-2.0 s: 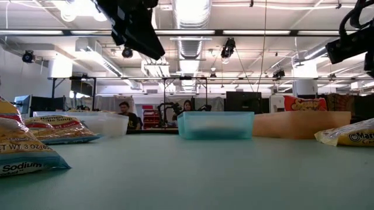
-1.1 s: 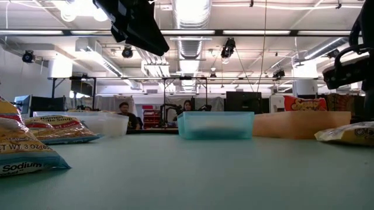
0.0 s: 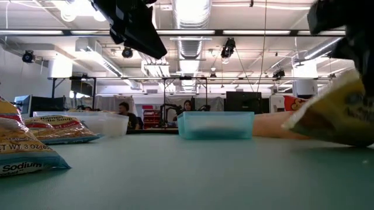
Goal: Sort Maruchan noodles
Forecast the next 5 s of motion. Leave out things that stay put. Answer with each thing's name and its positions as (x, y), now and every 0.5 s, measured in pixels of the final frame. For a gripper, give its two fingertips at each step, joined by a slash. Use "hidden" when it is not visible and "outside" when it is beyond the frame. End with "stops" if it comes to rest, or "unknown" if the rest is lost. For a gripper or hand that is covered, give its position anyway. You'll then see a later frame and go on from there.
yellow creamy chicken noodle packet: (342, 110) (312, 63) (290, 59) (270, 65) (250, 53) (244, 44) (240, 45) (224, 55) (165, 64) (112, 76) (93, 91)
robot's left gripper: (160, 57)/(164, 53) (179, 68)/(180, 65) (219, 40)/(220, 33) (227, 20)/(228, 9) (226, 20)/(230, 12) (227, 20)/(231, 11) (229, 20)/(230, 19) (221, 30)/(221, 30) (163, 46)/(163, 46) (108, 59)/(108, 59) (91, 80)/(91, 80)
robot's right gripper: (370, 94)/(369, 94) (330, 22)/(328, 24) (296, 45)/(295, 46) (274, 50)/(273, 51) (256, 33)/(255, 34) (248, 20)/(247, 21) (247, 19)/(246, 20) (277, 12)/(272, 24) (312, 21)/(302, 33) (313, 52)/(304, 59) (310, 56)/(301, 64)

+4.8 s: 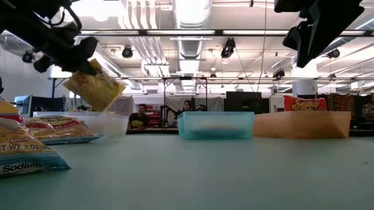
yellow creamy chicken noodle packet: (95, 87) (91, 97) (85, 107) (82, 113) (81, 116) stops
yellow creamy chicken noodle packet: hidden hidden hidden hidden hidden hidden hidden hidden (371, 149) (358, 144) (355, 142)
robot's left gripper: (94, 74)/(94, 74) (91, 84)/(91, 84) (82, 91)/(85, 91) (73, 91)/(82, 93) (91, 64)/(99, 64) (122, 72)/(128, 68) (140, 64)/(146, 59) (156, 28)/(161, 22) (167, 29)/(172, 23) (172, 43)/(178, 39) (184, 56)/(189, 51)
robot's right gripper: (311, 57)/(302, 64) (306, 53)/(297, 61) (305, 51)/(297, 60) (305, 51)/(298, 60) (320, 45)/(317, 59) outside outside outside outside (316, 114)/(311, 107) (297, 98)/(297, 96)

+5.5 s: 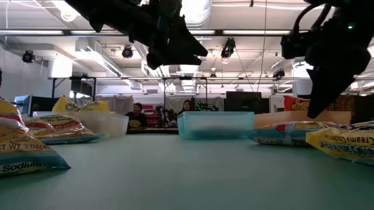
blue-edged noodle packet: (293, 134) (293, 134) (293, 134) (295, 129) (294, 133) (293, 134) (293, 128) (293, 122) (285, 126) (284, 133) (283, 129)
robot's left gripper: (201, 62)/(206, 55) (207, 70)/(213, 62) (207, 70)/(213, 61) (207, 69)/(213, 60) (237, 86)/(244, 76) (256, 91)/(265, 82) (253, 100)/(262, 90) (250, 101)/(259, 91) (247, 110)/(256, 100) (264, 118)/(274, 102) (262, 124)/(273, 102)
robot's right gripper: (311, 114)/(312, 113) (331, 131)/(332, 130) (344, 131)/(343, 131) (315, 123)/(318, 124) (335, 134)/(338, 134) (344, 124)/(345, 126) (320, 120)/(323, 120) (321, 139)/(325, 140) (316, 140)/(319, 141) (317, 141)/(320, 141) (308, 105)/(308, 107)

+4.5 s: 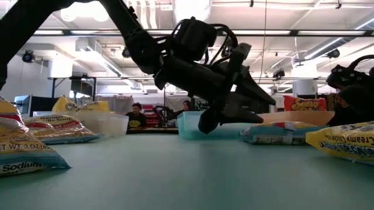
blue-edged noodle packet: (284, 133) (283, 129) (283, 133) (283, 133) (282, 132) (281, 129) (279, 128) (278, 128) (276, 127) (270, 114) (259, 102)
robot's left gripper: (264, 118)/(274, 102) (262, 124)/(273, 102) (257, 116)/(268, 96) (251, 121)/(263, 102) (243, 123)/(256, 104) (242, 122)/(254, 104) (246, 120)/(257, 102) (247, 121)/(258, 104) (256, 123)/(266, 110) (260, 113)/(264, 108) (250, 85)/(253, 81)
robot's right gripper: (317, 141)/(320, 141) (308, 105)/(308, 107) (298, 106)/(299, 107) (292, 107)/(293, 108) (293, 122)/(294, 121) (296, 129)/(297, 128) (298, 131)/(298, 130) (293, 127)/(293, 126) (293, 127)/(293, 126) (307, 127)/(306, 127) (314, 120)/(312, 121)

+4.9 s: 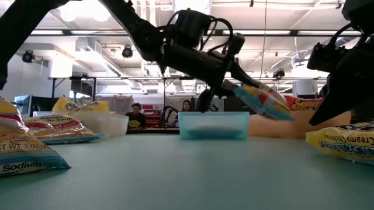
blue-edged noodle packet: (264, 102) (237, 100) (209, 99) (197, 101) (196, 106) (195, 110) stops
blue-edged noodle packet: (56, 130) (56, 130) (56, 130) (56, 130) (56, 130) (56, 130) (56, 130) (56, 130) (56, 130) (69, 131) (111, 131)
robot's left gripper: (253, 91)/(256, 86) (226, 73)/(228, 70) (198, 91)/(199, 91) (191, 100)/(194, 100) (187, 93)/(192, 95) (196, 79)/(201, 79) (222, 68)/(226, 61) (129, 87)/(130, 82) (38, 107)/(44, 109) (38, 129)/(47, 130) (99, 111)/(105, 106)
robot's right gripper: (314, 119)/(313, 121) (315, 127)/(314, 127) (317, 135)/(317, 135) (318, 136)/(317, 136) (318, 136)/(317, 136) (318, 136)/(317, 136) (317, 136)/(317, 136) (306, 128)/(306, 128) stops

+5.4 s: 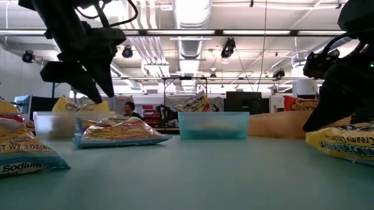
blue-edged noodle packet: (119, 132) (133, 133) (150, 134) (186, 134) (186, 134) (193, 133) (218, 132) (223, 132) (226, 131) (227, 129) (223, 128)
robot's left gripper: (101, 102)/(111, 96) (97, 122)/(108, 119) (143, 129)/(147, 128) (194, 108)/(199, 101) (164, 115)/(175, 104) (150, 148)/(160, 145) (188, 132)/(194, 132) (191, 133)/(197, 131) (199, 153)/(205, 155) stops
robot's right gripper: (306, 127)/(306, 128) (306, 127)/(306, 128) (306, 127)/(306, 128) (303, 124)/(304, 125) (266, 92)/(268, 94) (260, 94)/(260, 98) (255, 91)/(256, 96) (257, 99)/(260, 105) (254, 102)/(260, 112) (243, 109)/(250, 119) (231, 116)/(239, 126)

